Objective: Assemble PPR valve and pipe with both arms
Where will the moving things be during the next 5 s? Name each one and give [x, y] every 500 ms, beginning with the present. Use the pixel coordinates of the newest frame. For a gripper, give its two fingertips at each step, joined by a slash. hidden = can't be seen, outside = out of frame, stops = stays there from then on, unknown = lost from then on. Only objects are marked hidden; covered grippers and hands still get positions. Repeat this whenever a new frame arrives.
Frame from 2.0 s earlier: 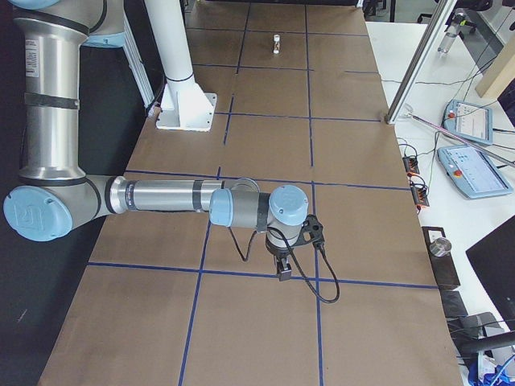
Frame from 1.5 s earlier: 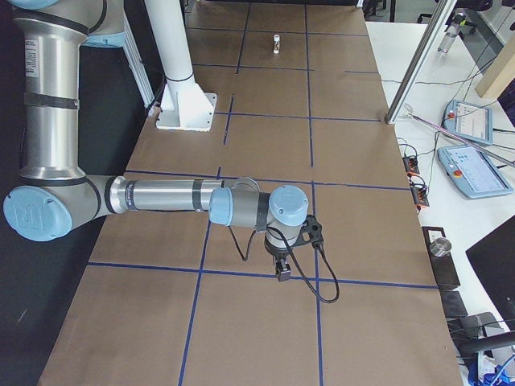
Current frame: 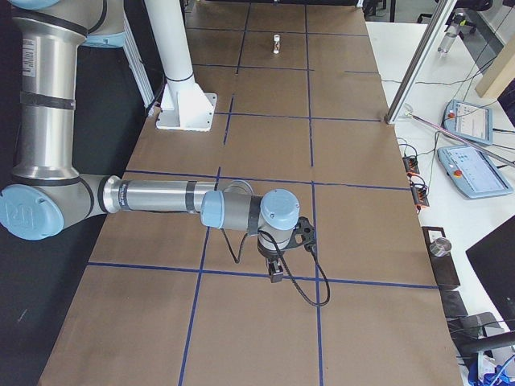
white PPR valve: [276, 44] [276, 44] [276, 44] [276, 44] [276, 44] [276, 44] [277, 44] [277, 44] [277, 47] [273, 67] [271, 86]
robot's left gripper: [277, 3]/[274, 7] [279, 12]/[277, 17] [283, 21]/[280, 28] [280, 30]/[278, 38] [281, 33]/[278, 41] [280, 34]/[278, 41] [278, 36]/[276, 42] [277, 38]/[276, 41] [279, 37]/[278, 40] [275, 55]/[275, 58] [273, 86]/[273, 89]
robot's right gripper: [265, 247]/[272, 275] [265, 245]/[272, 273] [264, 242]/[271, 270] [264, 242]/[271, 269] [264, 241]/[271, 269] [264, 240]/[271, 268] [265, 238]/[272, 266] [265, 237]/[272, 265] [265, 236]/[272, 263] [264, 235]/[271, 262] [259, 233]/[266, 260]

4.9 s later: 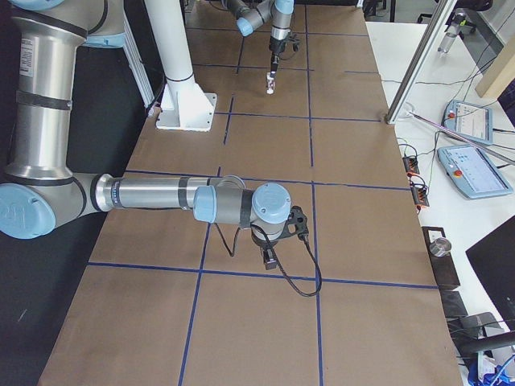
white PPR valve: [270, 84] [276, 100] [277, 106] stops
robot's left gripper: [272, 83]/[272, 86] [278, 95]/[278, 99] [277, 100]/[278, 103] [276, 100]/[276, 104] [274, 101]/[275, 105] [274, 100]/[275, 106] [274, 93]/[275, 101] [271, 81]/[271, 88] [269, 77]/[269, 83] stops
robot's right gripper: [259, 233]/[266, 261] [258, 231]/[265, 259] [258, 231]/[265, 259] [258, 231]/[265, 259] [258, 232]/[265, 259] [258, 232]/[265, 259] [258, 229]/[265, 257] [264, 206]/[268, 231] [264, 196]/[269, 219] [262, 200]/[269, 220] [260, 204]/[268, 223]

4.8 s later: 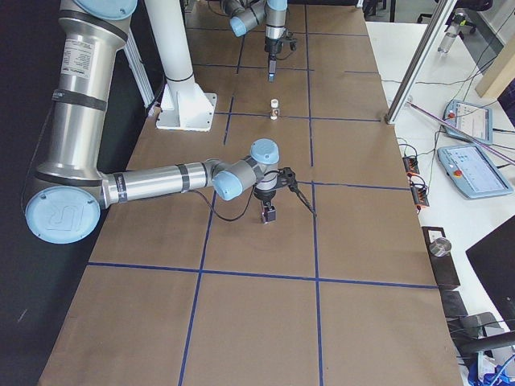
small metal pipe fitting: [266, 219] [266, 219] [266, 219] [268, 209] [271, 171] [272, 118] [273, 94] stops
robot's left gripper: [269, 77]/[270, 83] [269, 77]/[270, 83] [269, 77]/[270, 83] [270, 77]/[270, 83] [269, 74]/[270, 80] [268, 70]/[268, 75] stops
robot's right gripper: [260, 202]/[268, 221] [261, 204]/[269, 223] [262, 210]/[267, 223] [264, 209]/[266, 215] [273, 161]/[274, 167] [271, 106]/[270, 111] [273, 87]/[271, 92] stops

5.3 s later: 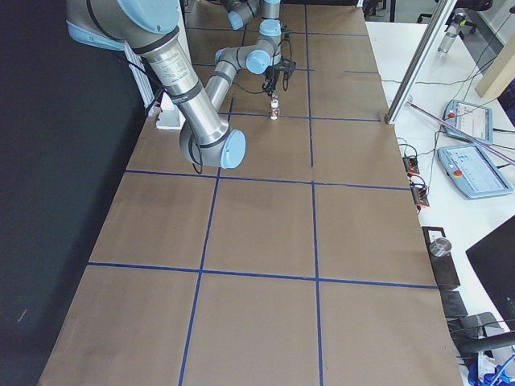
robot's left gripper: [266, 68]/[266, 73] [266, 68]/[266, 73] [266, 68]/[266, 73] [266, 68]/[266, 73] [266, 68]/[266, 73] [266, 68]/[266, 73] [266, 67]/[267, 73] [271, 59]/[272, 64] [279, 46]/[276, 53] [286, 29]/[281, 37] [285, 10]/[278, 17]
robot's right gripper: [273, 92]/[270, 96] [272, 92]/[270, 96] [274, 92]/[271, 96] [274, 92]/[272, 96] [275, 94]/[272, 98] [276, 91]/[271, 100] [278, 85]/[270, 98] [274, 91]/[267, 107] [283, 128]/[279, 144] [290, 171]/[291, 192] [289, 221]/[294, 246]

